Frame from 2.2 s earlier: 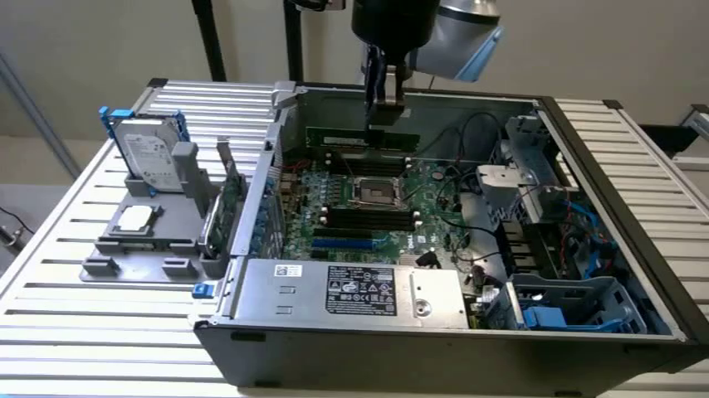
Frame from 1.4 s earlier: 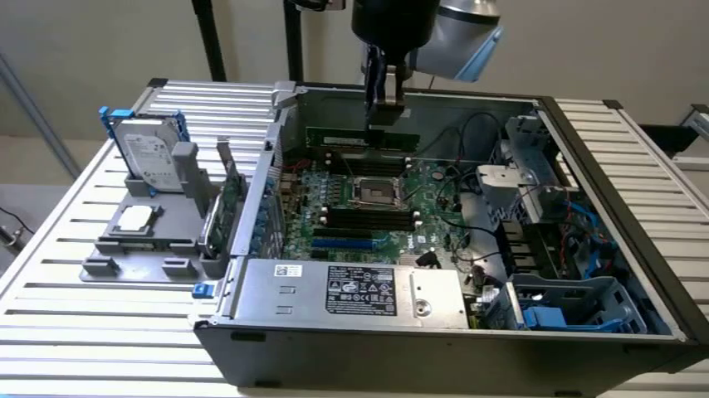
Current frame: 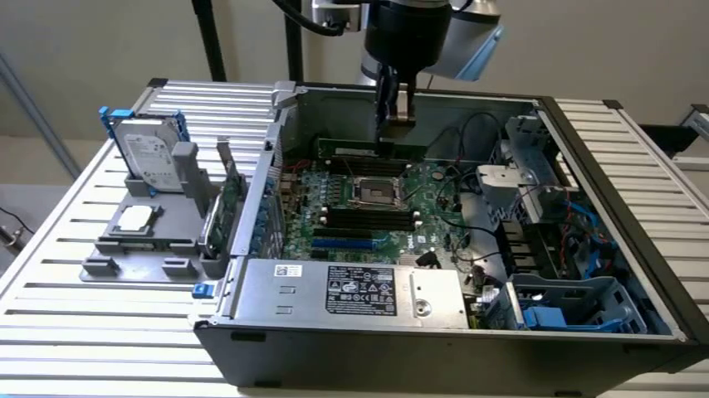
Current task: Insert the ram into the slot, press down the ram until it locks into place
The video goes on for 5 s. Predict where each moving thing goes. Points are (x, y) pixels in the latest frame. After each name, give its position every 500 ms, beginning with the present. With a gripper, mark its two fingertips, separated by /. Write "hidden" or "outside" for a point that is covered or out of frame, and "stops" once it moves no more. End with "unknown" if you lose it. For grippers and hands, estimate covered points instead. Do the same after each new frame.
green RAM stick: (372, 151) (371, 155) (372, 159) (372, 164) (373, 168) (374, 172) (376, 177) (375, 181) (374, 186) (374, 191) (373, 196)
gripper: (387, 139)/(387, 140) (386, 143)/(386, 145) (385, 147)/(385, 149) (385, 151)/(385, 153) (387, 155)/(387, 157) (388, 160)/(388, 161) (387, 165)/(387, 166) (386, 170)/(386, 171) (385, 174)/(385, 176) (384, 179)/(384, 180) (383, 183)/(383, 184)

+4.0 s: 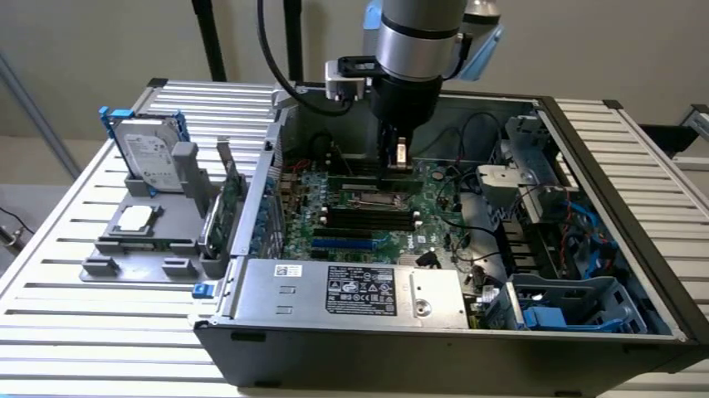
green RAM stick: (374, 186) (374, 191) (373, 196) (372, 201) (372, 204) (372, 206) (372, 207) stops
gripper: (385, 174)/(385, 176) (384, 179)/(384, 180) (383, 183)/(383, 184) (382, 187)/(382, 189) (381, 191)/(381, 192) (380, 192)/(380, 194) (380, 193)/(380, 194) stops

